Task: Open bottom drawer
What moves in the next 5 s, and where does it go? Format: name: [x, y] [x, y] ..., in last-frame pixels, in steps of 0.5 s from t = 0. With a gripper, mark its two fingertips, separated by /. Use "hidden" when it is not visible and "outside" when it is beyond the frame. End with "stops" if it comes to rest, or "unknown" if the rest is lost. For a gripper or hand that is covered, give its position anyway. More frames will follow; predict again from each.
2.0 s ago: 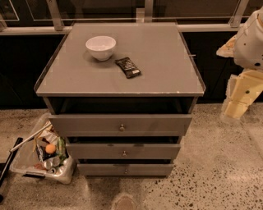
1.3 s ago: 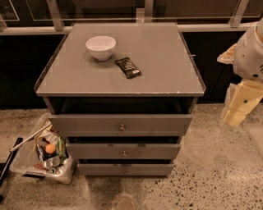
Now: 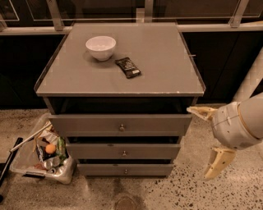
robot gripper with yellow fingers: [187, 109]/[205, 179] [186, 108]/[206, 179] [181, 115]/[199, 181] [174, 123]/[190, 186] [169, 129]/[183, 189] [164, 135]/[177, 192] [161, 138]/[173, 194] [155, 143]/[165, 195] [152, 149]/[159, 198] [153, 153]/[159, 200] [154, 155]/[158, 199]

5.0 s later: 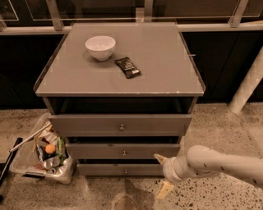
robot gripper with yellow fingers: [154, 155]/[158, 199] [155, 155]/[157, 197] [157, 154]/[157, 195] [158, 155]/[156, 194] [157, 157]/[155, 195] [156, 159]/[155, 195] [154, 161]/[154, 196] [153, 160]/[152, 194] [154, 159]/[150, 191] [154, 159]/[149, 190] [153, 159]/[149, 189]

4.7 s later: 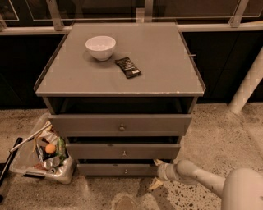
gray wooden drawer: [125, 166] [125, 166] [125, 166] [125, 166] [125, 166] [125, 168] [125, 169] [125, 169] [125, 170] stops
robot gripper with yellow fingers: [154, 159]/[149, 189] [153, 159]/[149, 189] [153, 160]/[149, 186] [151, 160]/[148, 180] [150, 161]/[148, 171] [149, 165]/[148, 175] [149, 166]/[148, 176] [149, 167]/[148, 176] [149, 167]/[148, 181] [149, 167]/[149, 186] [152, 165]/[149, 187]

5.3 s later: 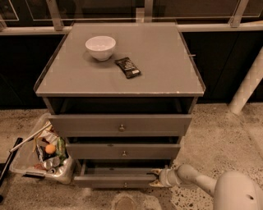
gray wooden drawer: [125, 173] [124, 174] [124, 175] [124, 175] [125, 176] [125, 177] [125, 180] [124, 182] [124, 183] stops
robot gripper with yellow fingers: [151, 171]/[149, 184] [151, 173]/[150, 186] [152, 176]/[150, 187] [152, 176]/[150, 187] [152, 176]/[150, 188] [153, 179]/[151, 191] [154, 185]/[152, 199] [154, 188]/[153, 201] [154, 190]/[153, 203] [154, 191]/[153, 204] [154, 192]/[154, 205]

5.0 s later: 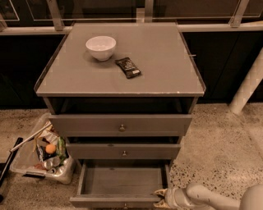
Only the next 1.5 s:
robot gripper with yellow fingers: [154, 192]/[154, 205] [155, 189]/[156, 207] [157, 185]/[159, 208] [157, 182]/[160, 208]

